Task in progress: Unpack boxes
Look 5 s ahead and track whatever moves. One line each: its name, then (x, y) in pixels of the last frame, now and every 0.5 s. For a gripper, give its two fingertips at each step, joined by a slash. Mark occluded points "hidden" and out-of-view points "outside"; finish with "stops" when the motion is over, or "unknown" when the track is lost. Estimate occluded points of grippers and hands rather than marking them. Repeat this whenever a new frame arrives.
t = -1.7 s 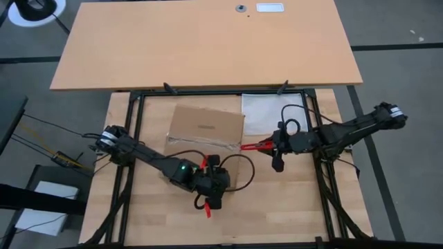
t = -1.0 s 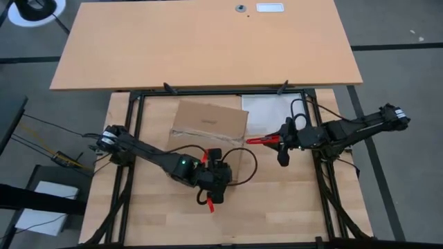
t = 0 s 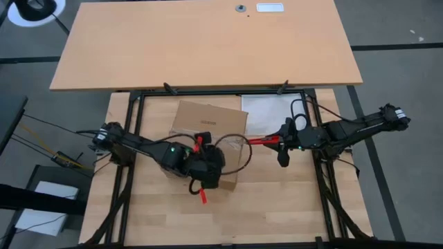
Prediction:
red box cutter: (263, 140) (262, 141) (262, 141) (262, 141) (262, 141) (263, 141) (264, 140) (262, 142) (261, 145) (261, 148) (260, 150)
robot's left gripper: (219, 149)/(220, 157) (213, 137)/(216, 144) (223, 136)/(226, 142) (241, 129)/(245, 136) (249, 122)/(252, 128) (249, 122)/(252, 128) (249, 123)/(252, 129) (227, 153)/(228, 160) (222, 179)/(221, 187) (230, 171)/(230, 178) (231, 165)/(231, 172)
robot's right gripper: (264, 144)/(265, 138) (264, 144)/(265, 138) (264, 144)/(265, 138) (264, 144)/(265, 138) (264, 144)/(265, 138) (265, 145)/(266, 138) (266, 144)/(267, 137) (263, 146)/(264, 139) (262, 148)/(263, 142) (262, 151)/(262, 144) (263, 160)/(263, 153)

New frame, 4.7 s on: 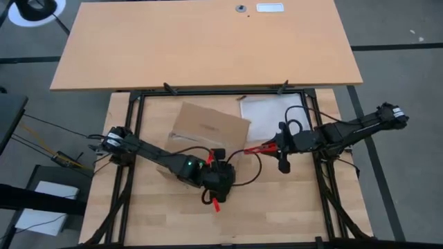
brown cardboard box: (205, 147) (205, 148) (205, 150) (206, 149) (207, 148) (210, 145) (217, 139) (213, 146) (207, 156) (213, 144) (212, 144)
red box cutter: (260, 149) (260, 151) (260, 152) (261, 151) (261, 148) (264, 147) (271, 143) (268, 146) (263, 146) (271, 138) (273, 136)
small black hex key: (242, 98) (240, 102) (238, 105) stops
robot's left gripper: (230, 167)/(231, 174) (229, 174)/(229, 181) (222, 190)/(220, 197) (229, 182)/(229, 189) (234, 176)/(234, 183) (234, 174)/(233, 181) (234, 174)/(234, 181) (238, 173)/(239, 181) (245, 172)/(246, 179) (246, 169)/(246, 176) (250, 166)/(252, 173)
robot's right gripper: (263, 156)/(262, 149) (263, 159)/(263, 152) (263, 158)/(263, 151) (263, 157)/(263, 150) (262, 157)/(262, 150) (268, 149)/(268, 142) (273, 147)/(273, 141) (270, 154)/(270, 147) (266, 155)/(266, 148) (273, 142)/(274, 135) (276, 140)/(277, 133)

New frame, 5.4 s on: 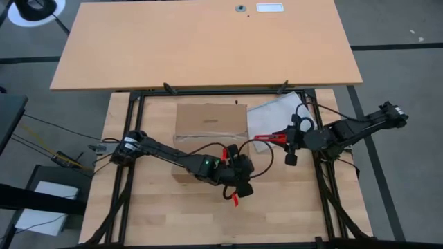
brown cardboard box: (210, 144) (210, 144) (210, 144) (210, 142) (209, 142) (209, 142) (209, 142) (211, 138) (213, 136) stops
red box cutter: (270, 138) (268, 138) (266, 136) (265, 136) (264, 133) (262, 132) (262, 131) (265, 133) (268, 131) (271, 128) (264, 132)
robot's left gripper: (250, 163)/(253, 169) (251, 163)/(253, 170) (244, 167)/(246, 174) (239, 164)/(241, 171) (239, 164)/(240, 171) (239, 164)/(241, 171) (239, 164)/(241, 170) (240, 156)/(242, 163) (241, 154)/(244, 160) (236, 152)/(239, 159) (208, 135)/(211, 141)
robot's right gripper: (271, 142)/(273, 135) (269, 142)/(271, 135) (268, 140)/(269, 133) (267, 140)/(269, 133) (265, 134)/(267, 127) (263, 136)/(265, 129) (264, 135)/(265, 128) (266, 139)/(267, 132) (270, 141)/(271, 134) (272, 131)/(274, 124) (270, 137)/(271, 130)

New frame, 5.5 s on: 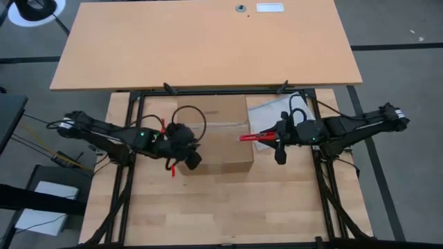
brown cardboard box: (214, 135) (213, 136) (212, 136) (212, 137) (213, 149) (213, 149) (213, 149) (211, 166) (214, 170) (213, 174) (220, 177)
red box cutter: (257, 137) (252, 139) (248, 141) (244, 143) (242, 143) (245, 141) (246, 154) (244, 146) (249, 159) (242, 161) (241, 138)
robot's left gripper: (197, 140)/(200, 145) (200, 152)/(202, 157) (199, 149)/(202, 154) (198, 157)/(200, 162) (206, 170)/(208, 175) (204, 140)/(206, 145) (204, 140)/(206, 145) (200, 160)/(203, 164) (198, 145)/(201, 151) (190, 159)/(192, 164) (192, 178)/(195, 182)
robot's right gripper: (258, 141)/(260, 134) (250, 145)/(252, 138) (246, 144)/(248, 138) (245, 147)/(247, 140) (243, 147)/(245, 140) (247, 145)/(248, 138) (248, 156)/(249, 150) (246, 150)/(248, 143) (251, 158)/(251, 151) (244, 165)/(245, 158) (241, 140)/(243, 133)

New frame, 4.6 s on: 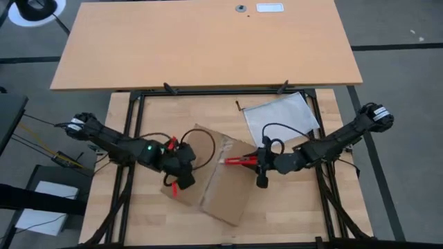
brown cardboard box: (213, 174) (221, 178) (221, 178) (212, 169) (212, 165) stops
red box cutter: (240, 160) (241, 133) (244, 163) (230, 155) (235, 131) (261, 141) (275, 156) stops
robot's left gripper: (189, 163)/(191, 168) (194, 176)/(196, 180) (196, 165)/(198, 170) (194, 183)/(197, 188) (195, 176)/(198, 181) (213, 172)/(214, 178) (223, 184)/(224, 189) (223, 189)/(224, 196) stops
robot's right gripper: (242, 163)/(243, 156) (243, 137)/(245, 129) (246, 165)/(247, 158) (232, 156)/(234, 149) (237, 135)/(239, 128) (272, 149)/(273, 142) (281, 164)/(280, 157) (276, 162)/(277, 155) stops

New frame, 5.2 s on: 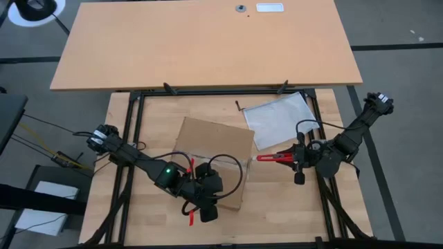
brown cardboard box: (211, 164) (210, 163) (208, 164) (204, 165) (202, 166) (201, 165) (198, 165) stops
red box cutter: (274, 158) (273, 156) (270, 157) (266, 158) (263, 155) (262, 155) (261, 158) (260, 158) (262, 155) stops
robot's left gripper: (222, 191)/(223, 197) (222, 191)/(223, 197) (222, 190)/(223, 197) (218, 203)/(218, 209) (224, 196)/(223, 203) (230, 196)/(230, 202) (230, 203)/(230, 210) (232, 198)/(232, 204) (236, 189)/(237, 196) (247, 150)/(250, 158) (254, 153)/(256, 161)
robot's right gripper: (277, 160)/(277, 153) (275, 159)/(276, 151) (271, 161)/(272, 154) (268, 160)/(269, 152) (266, 159)/(266, 151) (264, 160)/(265, 153) (265, 161)/(266, 157) (265, 161)/(265, 159) (268, 157)/(268, 156) stops

